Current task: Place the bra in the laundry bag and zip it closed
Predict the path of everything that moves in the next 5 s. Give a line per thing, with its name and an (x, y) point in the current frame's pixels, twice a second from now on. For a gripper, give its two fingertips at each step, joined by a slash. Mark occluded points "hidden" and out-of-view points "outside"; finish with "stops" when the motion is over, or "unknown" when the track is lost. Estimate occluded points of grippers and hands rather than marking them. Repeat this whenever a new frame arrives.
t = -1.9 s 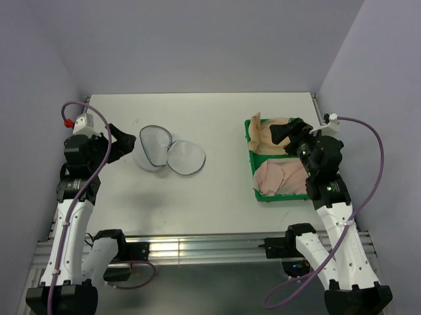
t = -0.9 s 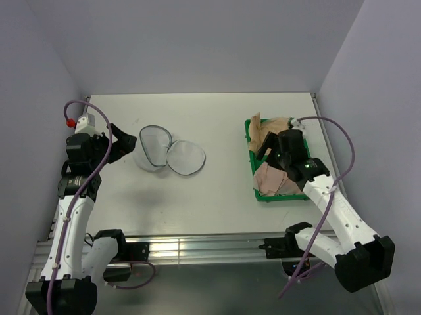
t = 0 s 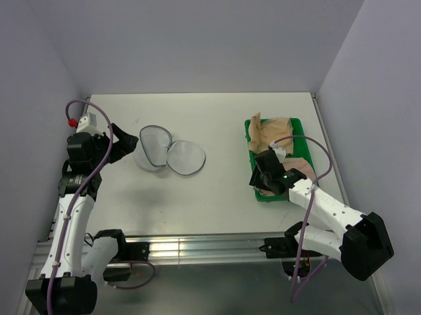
pink bra: (284, 177) (285, 177) (278, 171) (272, 149) (226, 169) (192, 187) (187, 195) stops
robot's left gripper: (118, 147)/(136, 138) (119, 147)/(136, 138) (120, 148)/(138, 138) (137, 147)/(157, 139) (131, 150)/(151, 140) (126, 150)/(147, 141) (133, 167)/(154, 158) (156, 188)/(174, 183) (154, 199)/(166, 195) (158, 196)/(162, 195) (161, 194)/(161, 194)
robot's right gripper: (252, 181)/(261, 183) (258, 180)/(258, 180) (265, 168)/(265, 168) (273, 132)/(273, 132) (220, 145)/(220, 145) (180, 197)/(182, 196) (177, 186)/(197, 178) (200, 202)/(215, 198) (190, 201)/(204, 199) (187, 199)/(200, 199) (197, 203)/(197, 203)

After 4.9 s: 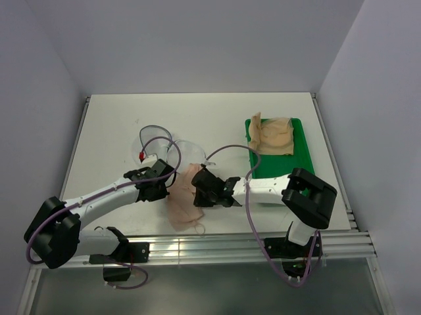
pink bra: (188, 196) (193, 198) (185, 188) (185, 188) (186, 188) (187, 187) (189, 185) (194, 186) (197, 186) stops
robot's left gripper: (161, 194)/(161, 194) (158, 178)/(174, 174) (175, 182)/(179, 182) (184, 179)/(188, 179) (186, 180)/(190, 180) (186, 182)/(189, 182) (185, 189)/(187, 189) (187, 189)/(189, 189) (191, 185)/(191, 185) (191, 185)/(191, 185) (188, 189)/(191, 188)
robot's right gripper: (195, 203)/(198, 203) (201, 202)/(202, 202) (189, 188)/(200, 186) (198, 192)/(211, 193) (192, 190)/(202, 194) (195, 188)/(201, 191) (199, 184)/(205, 187) (202, 188)/(202, 188) (216, 202)/(216, 202) (214, 188)/(214, 188) (206, 174)/(206, 174)

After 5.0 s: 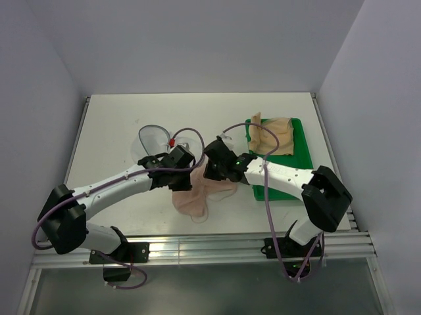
pink bra: (200, 188) (199, 188) (198, 188) (193, 188) (190, 186) (188, 183) (187, 182) stops
robot's left gripper: (187, 188)/(191, 188) (176, 189)/(186, 188) (173, 191)/(173, 191) (164, 189)/(164, 189) (159, 188)/(159, 188) (160, 193)/(160, 193) (153, 189)/(153, 189) (142, 174)/(157, 169) (151, 177)/(161, 174) (161, 178)/(169, 176) (165, 182)/(165, 182)
robot's right gripper: (205, 175)/(205, 175) (202, 176)/(215, 178) (207, 183)/(219, 185) (211, 187)/(223, 190) (213, 182)/(224, 185) (214, 175)/(223, 178) (225, 173)/(225, 173) (209, 161)/(217, 164) (192, 172)/(198, 177) (194, 175)/(199, 180) (199, 171)/(199, 171)

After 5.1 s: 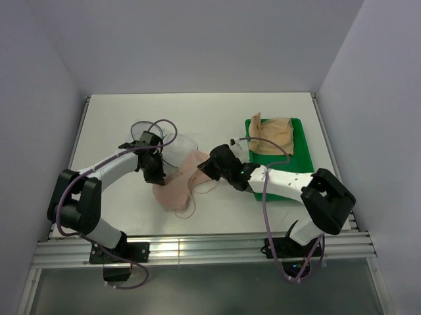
pink bra: (184, 180) (185, 181) (185, 181) (185, 181) (188, 179) (198, 172) (202, 175) (201, 177) (200, 180) stops
robot's left gripper: (164, 183)/(164, 183) (161, 177)/(161, 177) (161, 178)/(165, 177) (179, 183)/(182, 182) (182, 184)/(183, 183) (191, 176)/(199, 174) (171, 176)/(179, 174) (173, 189)/(177, 188) (181, 186)/(184, 185) stops
robot's right gripper: (199, 166)/(199, 166) (199, 163)/(201, 164) (205, 160)/(217, 167) (203, 163)/(216, 169) (201, 170)/(205, 172) (217, 163)/(217, 163) (231, 170)/(231, 170) (220, 167)/(221, 167) (204, 170)/(215, 170) (189, 182)/(201, 181) (213, 157)/(219, 158)

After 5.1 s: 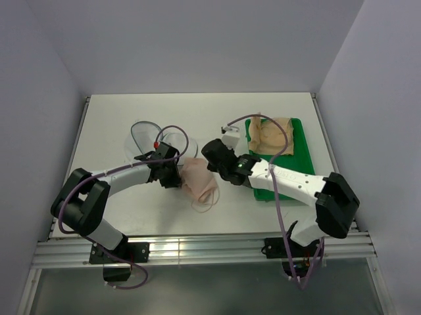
pink bra: (199, 180) (198, 183) (197, 186) (193, 185) (193, 183) (192, 183) (192, 183) (195, 183) (193, 170) (187, 154) (179, 141)
robot's left gripper: (178, 185)/(182, 184) (178, 185)/(181, 184) (171, 185)/(183, 181) (171, 180)/(183, 176) (171, 185)/(183, 181) (172, 185)/(183, 181) (173, 184)/(184, 181) (171, 182)/(182, 179) (132, 144)/(146, 136) (124, 137)/(137, 131) (128, 138)/(136, 135)
robot's right gripper: (212, 160)/(213, 160) (198, 179)/(198, 179) (194, 183)/(194, 183) (195, 181)/(195, 181) (202, 171)/(214, 174) (195, 177)/(208, 181) (192, 181)/(202, 185) (198, 185)/(199, 185) (196, 168)/(197, 169) (195, 156)/(196, 156) (184, 140)/(186, 141)

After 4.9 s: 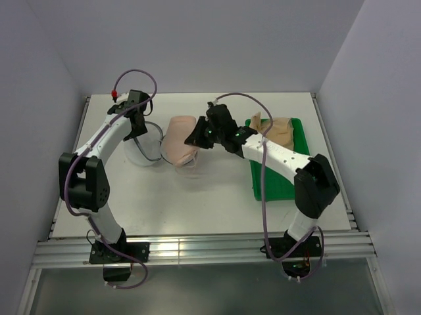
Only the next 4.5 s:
pink bra: (180, 142) (167, 135) (159, 153) (160, 160) (169, 152) (179, 147) (187, 149) (204, 145) (208, 160) (204, 164)
white mesh laundry bag: (160, 144) (160, 147) (160, 153) (166, 167) (181, 152) (186, 148) (192, 149) (206, 148) (211, 161) (209, 163)
robot's left gripper: (127, 138)/(137, 134) (137, 146)/(137, 146) (140, 144)/(140, 144) (155, 148)/(155, 148) (163, 168)/(163, 168) (182, 172)/(182, 172) (186, 178)/(186, 178) (203, 176)/(203, 176) (213, 172)/(213, 172) (190, 174)/(190, 174)
robot's right gripper: (186, 142)/(188, 143) (172, 134)/(173, 134) (163, 153)/(164, 153) (160, 160)/(161, 160) (171, 145)/(172, 146) (176, 136)/(177, 137) (184, 138)/(185, 139) (201, 132)/(202, 132) (216, 152)/(217, 152) (212, 157)/(217, 159)

